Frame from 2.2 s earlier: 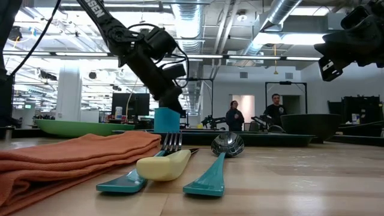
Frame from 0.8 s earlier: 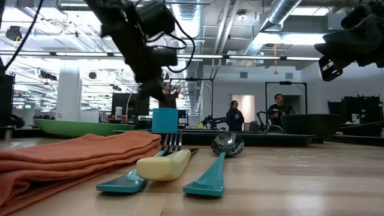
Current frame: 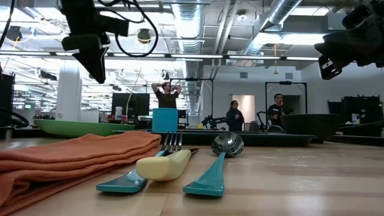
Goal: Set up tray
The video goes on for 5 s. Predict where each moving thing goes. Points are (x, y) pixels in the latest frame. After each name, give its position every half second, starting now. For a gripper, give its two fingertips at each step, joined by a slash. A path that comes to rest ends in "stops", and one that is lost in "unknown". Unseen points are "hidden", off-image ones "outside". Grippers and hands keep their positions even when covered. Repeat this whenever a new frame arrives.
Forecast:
green plate: (84, 129) (84, 129) (84, 129) (84, 129) (84, 129) (81, 126) (74, 120) (67, 113) (99, 98) (137, 91) (174, 91)
robot's left gripper: (103, 81)/(102, 84) (77, 100)/(72, 106) (64, 112)/(59, 118) (67, 122)/(65, 127) (64, 125)/(64, 129) (62, 128)/(62, 129) (60, 128)/(60, 128) (72, 110)/(72, 110) (93, 84)/(92, 84) (109, 74)/(108, 74) (138, 95)/(138, 95)

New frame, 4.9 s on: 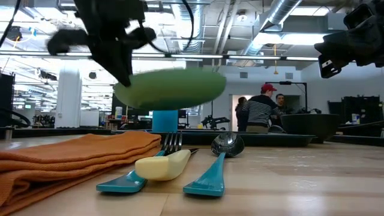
green plate: (170, 89) (191, 99) (195, 117) (192, 127) (188, 127) stops
robot's left gripper: (131, 87)/(131, 87) (157, 105)/(157, 105) (163, 121)/(163, 121) (161, 127)/(160, 127) (159, 128)/(159, 128) (162, 126)/(158, 129) (190, 98)/(185, 99) (218, 34)/(216, 29) (212, 34)/(210, 29) (168, 19)/(164, 13) (151, 37)/(148, 33)
robot's right gripper: (323, 41)/(316, 46) (323, 41)/(316, 46) (323, 43)/(316, 48) (323, 43)/(316, 48) (323, 43)/(316, 48) (323, 43)/(316, 48) (323, 40)/(316, 46) (315, 39)/(309, 44) (306, 62)/(305, 65) (297, 43)/(298, 47) (301, 67)/(302, 68)

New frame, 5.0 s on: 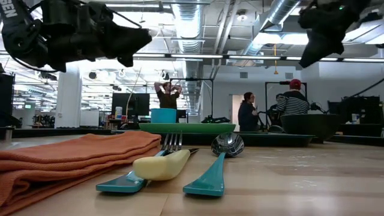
dark bowl: (311, 128) (311, 128) (311, 128) (311, 128) (311, 128) (311, 128) (311, 128) (311, 128) (315, 126) (295, 111) (257, 89)
robot's left gripper: (151, 37)/(148, 33) (152, 45)/(150, 42) stops
robot's right gripper: (301, 67)/(302, 68) (309, 92)/(309, 93) (313, 109)/(312, 110) (319, 124)/(318, 123) (332, 119)/(331, 120) (319, 105)/(316, 104) (310, 110)/(308, 108) (313, 124)/(310, 122) (324, 123)/(323, 123) (323, 101)/(323, 101) (270, 64)/(270, 64)

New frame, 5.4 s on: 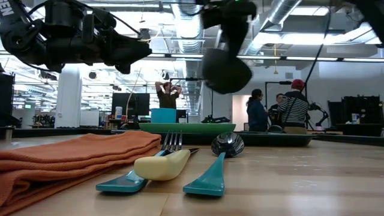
dark bowl: (227, 71) (197, 89) (195, 98) (195, 110) (195, 115) stops
robot's left gripper: (151, 50)/(149, 47) (138, 61)/(137, 58) (137, 58)/(136, 56) (137, 57)/(135, 54) (137, 57)/(135, 54) (137, 57)/(135, 54) (137, 57)/(135, 54) (137, 57)/(135, 54) (137, 57)/(135, 54) (136, 62)/(134, 59) (131, 64)/(130, 60)
robot's right gripper: (232, 64)/(232, 64) (207, 83)/(207, 83) (201, 89)/(201, 89) (208, 110)/(208, 110) (208, 111)/(208, 111) (207, 111)/(206, 110) (205, 111)/(203, 110) (208, 108)/(206, 107) (207, 75)/(205, 74) (215, 18)/(216, 20) (242, 37)/(244, 39)

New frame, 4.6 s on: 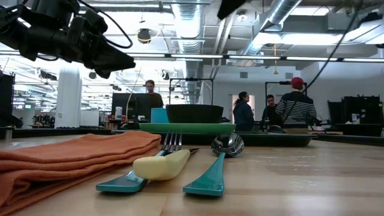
robot's left gripper: (135, 63)/(134, 60) (131, 64)/(130, 60) (142, 56)/(141, 51) (148, 69)/(146, 62) (79, 36)/(68, 23) (1, 67)/outside (2, 93)/outside (20, 94)/outside (32, 102)/(13, 92) (58, 84)/(11, 56) (4, 125)/outside
robot's right gripper: (221, 19)/(221, 21) (246, 34)/(248, 36) (263, 34)/(265, 36) (262, 41)/(264, 42) (262, 46)/(263, 47) (262, 45)/(263, 46) (262, 44)/(263, 45) (263, 56)/(264, 57) (265, 48)/(265, 50) (270, 52)/(269, 55) (270, 52)/(270, 55)

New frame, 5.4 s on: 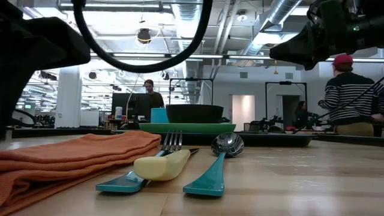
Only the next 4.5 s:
orange cloth napkin: (66, 164) (66, 164) (66, 164) (62, 160) (56, 121) (66, 84) (100, 58) (133, 32) (136, 16) (216, 7)
robot's left gripper: outside outside outside outside outside (63, 34)/(63, 34) (105, 40)/(105, 40) outside outside outside
robot's right gripper: (270, 52)/(270, 55) (270, 52)/(270, 55) (270, 52)/(270, 55) (270, 52)/(270, 55) (270, 52)/(270, 55) (270, 50)/(269, 53) (272, 41)/(270, 44) (272, 41)/(270, 45) (266, 39)/(264, 43) (269, 14)/(265, 19)

